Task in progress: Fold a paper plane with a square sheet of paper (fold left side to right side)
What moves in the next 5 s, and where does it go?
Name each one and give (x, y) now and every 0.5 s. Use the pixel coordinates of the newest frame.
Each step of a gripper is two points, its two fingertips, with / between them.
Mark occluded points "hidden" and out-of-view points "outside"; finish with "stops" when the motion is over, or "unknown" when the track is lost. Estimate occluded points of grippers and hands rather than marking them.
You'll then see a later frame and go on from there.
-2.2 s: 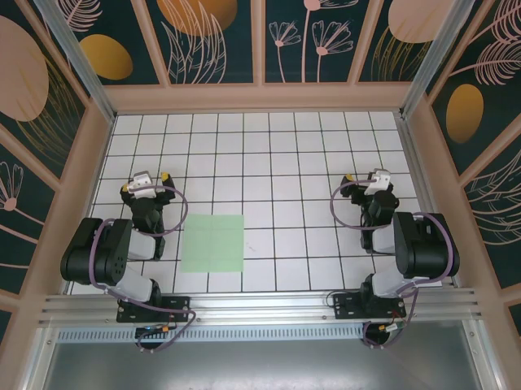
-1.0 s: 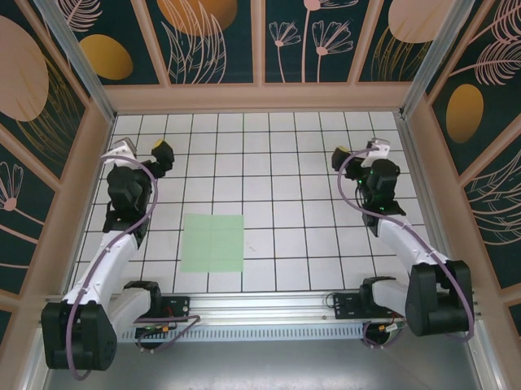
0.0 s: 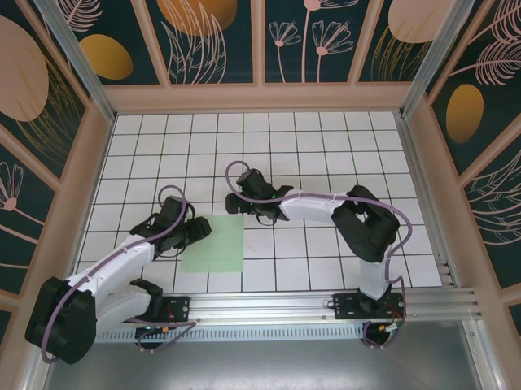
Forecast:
green paper sheet: (212, 243) (212, 243) (212, 242) (212, 241) (230, 234) (279, 189) (288, 170) (282, 166) (278, 175) (272, 193) (267, 201)
robot's left gripper: (193, 236)/(206, 229) (194, 248)/(207, 241) (195, 248)/(207, 242) (196, 247)/(209, 240) (196, 226)/(212, 218) (201, 182)/(225, 178) (231, 153)/(250, 168) (245, 155)/(255, 174) (254, 169)/(254, 169) (250, 193)/(251, 193) (242, 213)/(243, 213)
robot's right gripper: (232, 203)/(255, 202) (226, 216)/(249, 215) (221, 224)/(243, 221) (220, 230)/(232, 228) (236, 221)/(241, 221) (278, 180)/(282, 179) (287, 158)/(289, 155) (291, 164)/(292, 160) (292, 162)/(294, 156) (306, 151)/(325, 149) (298, 182)/(310, 187)

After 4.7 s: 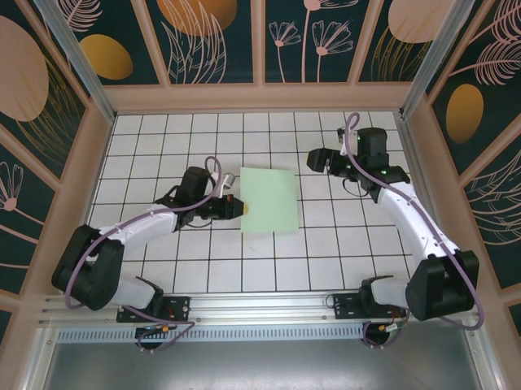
robot's left gripper: (246, 209)/(247, 209) (242, 207)/(243, 207) (242, 210)/(242, 210) (241, 214)/(241, 214) (241, 211)/(248, 211) (248, 209)/(261, 208) (254, 211)/(265, 210) (257, 208)/(268, 207) (257, 208)/(268, 208) (258, 209)/(268, 209) (244, 197)/(260, 196)
robot's right gripper: (309, 158)/(329, 161) (282, 197)/(291, 200) (277, 197)/(285, 201) (275, 204)/(283, 208) (274, 210)/(282, 214) (274, 210)/(281, 214) (278, 207)/(286, 212) (268, 192)/(276, 199) (259, 189)/(266, 195) (261, 194)/(261, 194) (274, 190)/(274, 190)

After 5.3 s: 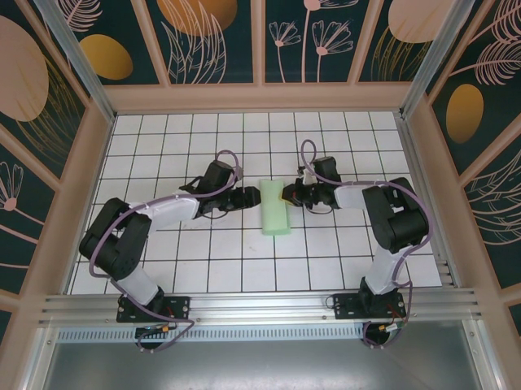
robot's left gripper: (244, 203)/(259, 199) (251, 207)/(265, 202) (258, 208)/(268, 205) (259, 208)/(269, 205) (259, 207)/(270, 204) (260, 207)/(273, 204) stops
robot's right gripper: (280, 197)/(280, 197) (281, 199)/(282, 199) (281, 199)/(281, 200) (283, 198)/(288, 201) (290, 190)/(296, 193) (291, 192)/(297, 196) (291, 195)/(297, 198) (291, 196)/(297, 199) (286, 200)/(290, 202) (283, 208)/(286, 210) (282, 210)/(285, 211)

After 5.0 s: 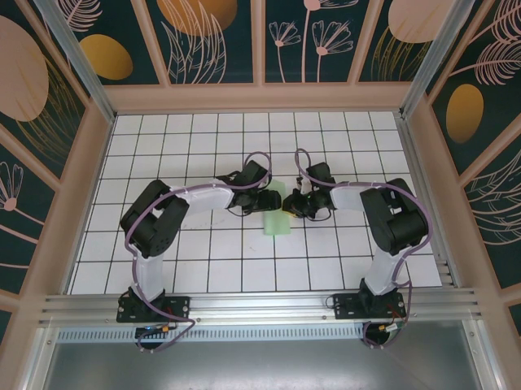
robot's left gripper: (259, 207)/(276, 204) (262, 190)/(276, 188) (270, 202)/(281, 200) (264, 207)/(275, 205) (265, 207)/(276, 206) (265, 207)/(276, 206) (265, 207)/(277, 206) (264, 216)/(275, 218) (263, 216)/(276, 220) (267, 212)/(281, 214) (268, 217)/(280, 220)
robot's right gripper: (282, 210)/(285, 211) (282, 210)/(285, 212) (282, 210)/(285, 211) (282, 210)/(285, 212) (282, 205)/(285, 206) (276, 184)/(278, 184) (277, 190)/(278, 191) stops

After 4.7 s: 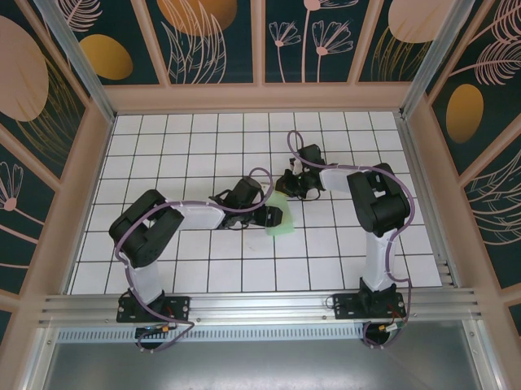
robot's left gripper: (267, 216)/(280, 218) (269, 221)/(281, 224) (274, 227)/(285, 231) (277, 235)/(289, 240) (275, 240)/(287, 245) (275, 216)/(289, 220) (276, 222)/(289, 227) (278, 232)/(290, 237) (274, 236)/(287, 241) (276, 221)/(289, 224) (275, 223)/(288, 226)

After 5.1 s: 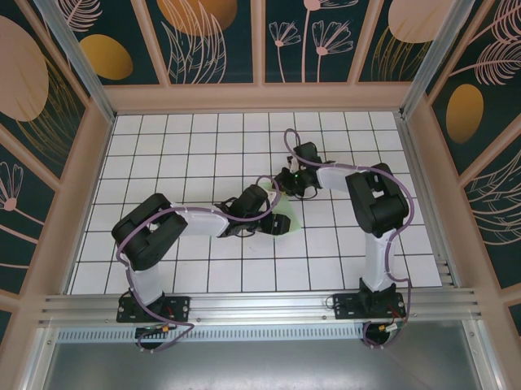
robot's left gripper: (275, 223)/(288, 226) (275, 222)/(288, 225) (275, 222)/(289, 225) (275, 222)/(289, 225) (274, 220)/(289, 222) (272, 210)/(288, 211) (270, 209)/(286, 210) (269, 208)/(286, 209) (263, 202)/(282, 202) (254, 188)/(272, 187) (254, 192)/(270, 192)
robot's right gripper: (273, 188)/(277, 189) (288, 176)/(291, 177) (298, 211)/(299, 211) (293, 221)/(294, 221) stops

